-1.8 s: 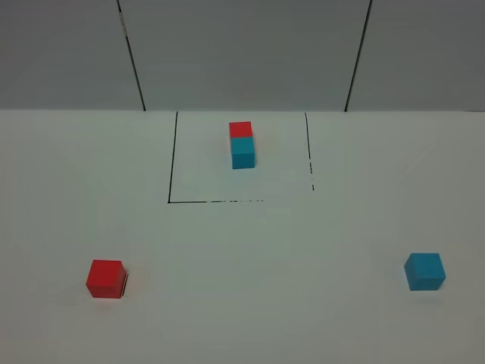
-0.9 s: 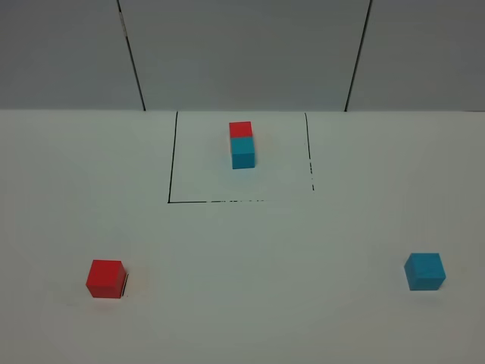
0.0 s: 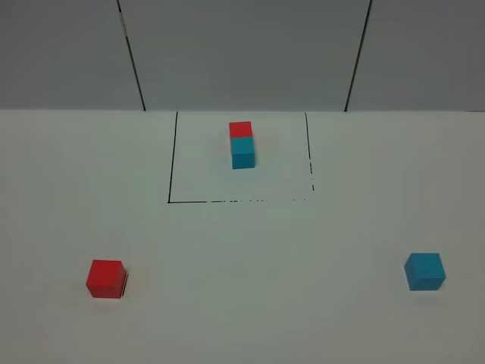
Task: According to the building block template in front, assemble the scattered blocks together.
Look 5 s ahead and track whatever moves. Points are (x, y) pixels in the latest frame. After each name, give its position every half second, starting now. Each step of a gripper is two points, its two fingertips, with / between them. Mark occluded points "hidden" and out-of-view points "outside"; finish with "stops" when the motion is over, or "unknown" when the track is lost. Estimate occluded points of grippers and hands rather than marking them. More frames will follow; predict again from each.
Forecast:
left gripper: outside outside (0, 328)/(13, 322) (0, 307)/(34, 302) (3, 290)/(61, 286) (24, 280)/(97, 277) (53, 272)/(124, 271) (62, 275)/(131, 276) (70, 282)/(137, 281) (71, 286)/(137, 285) (73, 290)/(137, 289)

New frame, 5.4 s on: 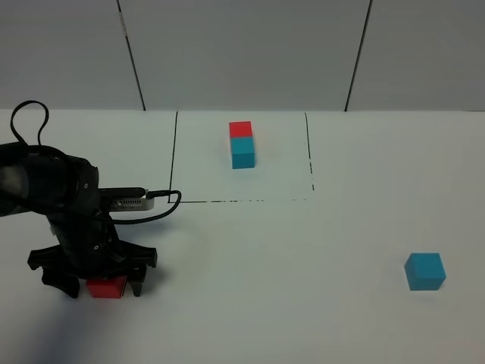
red cube: (107, 279) (107, 279) (107, 279) (107, 278) (107, 266) (113, 224) (146, 197) (182, 205) (223, 217) (242, 223) (247, 227)
left gripper: (76, 297)/(137, 296) (85, 294)/(129, 293) (87, 293)/(127, 293) (89, 292)/(126, 292) (91, 276)/(125, 279) (99, 224)/(126, 241) (142, 197)/(144, 226) (181, 205)/(176, 234) (222, 216)/(218, 242) (241, 221)/(237, 248) (244, 225)/(240, 251)

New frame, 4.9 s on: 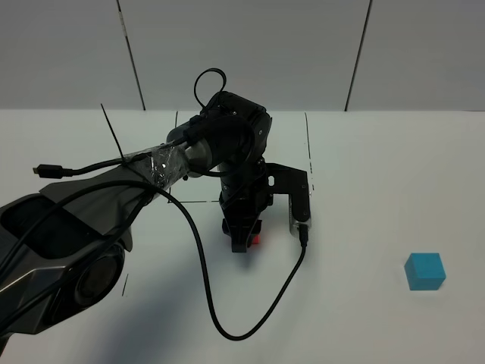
red cube: (246, 227) (248, 225) (255, 231) (256, 231) (257, 232) (261, 234) stops
left gripper: (244, 225)/(239, 251) (245, 224)/(241, 250) (254, 229)/(249, 256) (254, 229)/(249, 256) (254, 230)/(250, 256) (261, 222)/(256, 260) (260, 214)/(256, 263) (254, 200)/(260, 248) (240, 166)/(255, 205) (157, 141)/(193, 176) (33, 160)/(98, 193)

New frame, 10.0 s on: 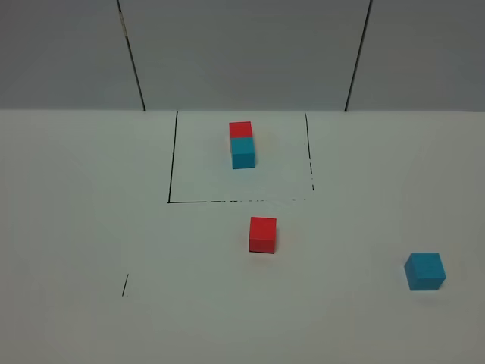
right gripper: outside outside outside outside outside (404, 268)/(482, 273) (399, 281)/(475, 282) (399, 289)/(473, 286) (400, 287)/(474, 282) (400, 288)/(469, 285) (400, 289)/(465, 287)

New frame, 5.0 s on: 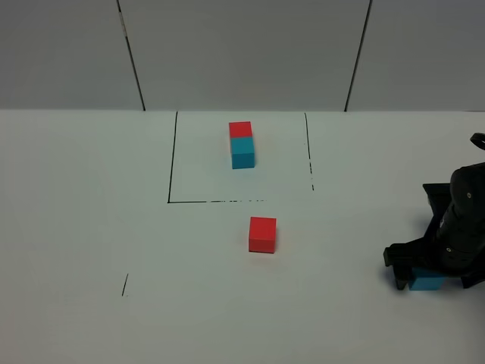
blue cube: (425, 271) (425, 271) (425, 271) (427, 271) (427, 274) (425, 278) (422, 282) (414, 269) (401, 255) (377, 248) (351, 242)
right gripper: (400, 289)/(465, 287) (400, 289)/(462, 288) (403, 288)/(454, 288) (409, 286)/(447, 286) (412, 290)/(444, 283) (412, 300)/(436, 280) (413, 309)/(429, 277) (411, 299)/(418, 266) (403, 286)/(401, 255) (381, 278)/(377, 248) (357, 269)/(352, 241)

